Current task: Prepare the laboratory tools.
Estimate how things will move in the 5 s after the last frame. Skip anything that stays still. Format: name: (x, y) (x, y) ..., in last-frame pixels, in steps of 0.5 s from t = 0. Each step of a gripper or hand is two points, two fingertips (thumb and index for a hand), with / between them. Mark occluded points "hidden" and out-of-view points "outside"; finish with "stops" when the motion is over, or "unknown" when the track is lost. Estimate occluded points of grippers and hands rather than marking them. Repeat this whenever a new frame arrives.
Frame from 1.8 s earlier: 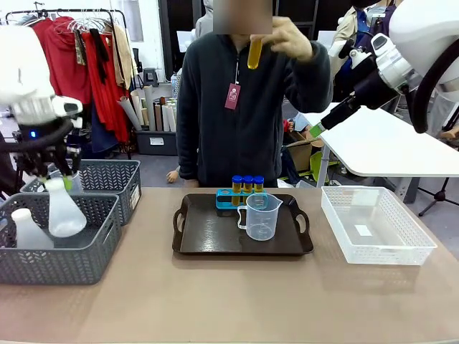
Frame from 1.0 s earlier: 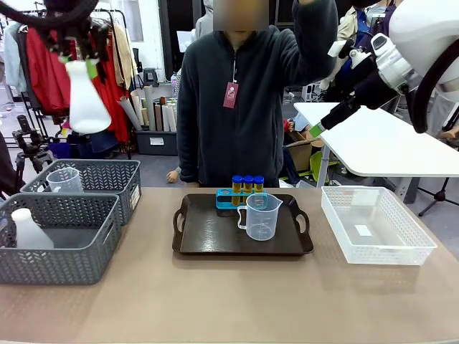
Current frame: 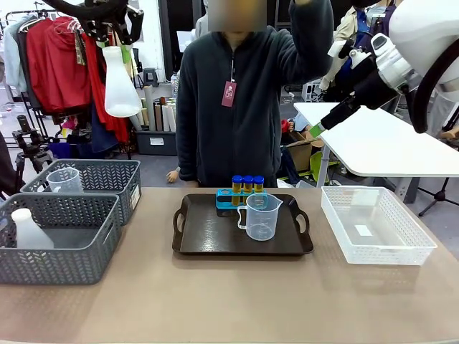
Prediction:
translucent white conical flask: (120, 85) (150, 116) (151, 121) (152, 126) (153, 131) (161, 143) (168, 154) (182, 169) (199, 186) (209, 201) (212, 207)
blue-capped test tube of amber liquid: hidden (240, 42) (235, 92) (230, 141) (225, 191) stops
hand on the left: (196, 191)/(192, 199) (197, 191)/(193, 198) (198, 190)/(194, 197) (199, 189)/(195, 197) (200, 188)/(196, 196) (207, 188)/(203, 196) (214, 188)/(211, 196) (218, 182)/(215, 189) outside outside outside
hand on the right: outside (245, 26)/(241, 18) (240, 77)/(235, 72) (235, 128)/(229, 126) (230, 179)/(223, 181) (260, 183)/(257, 187) (289, 187)/(291, 194) outside outside outside outside
robot's left gripper: (127, 61)/(111, 59) (154, 94)/(141, 93) (171, 120)/(158, 119) (161, 111)/(149, 110) (158, 110)/(145, 110) (158, 110)/(145, 110) (170, 130)/(159, 128) (190, 154)/(180, 150) (208, 169)/(199, 165) (219, 189)/(211, 184) (222, 195)/(214, 190)

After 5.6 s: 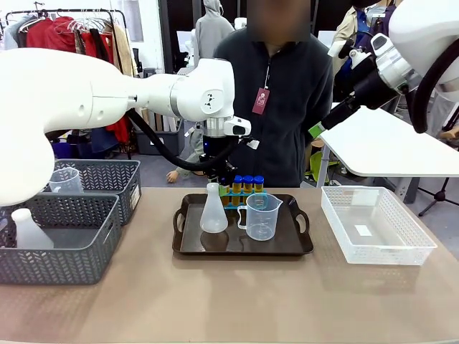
robot's left gripper: (223, 196)/(215, 191) (222, 198)/(215, 193) (224, 199)/(212, 191) (227, 198)/(210, 187) (225, 194)/(209, 182) (226, 196)/(210, 185) (222, 188)/(207, 177) (212, 160)/(201, 149) (191, 137)/(187, 125) (186, 118)/(184, 106) (179, 115)/(178, 104)

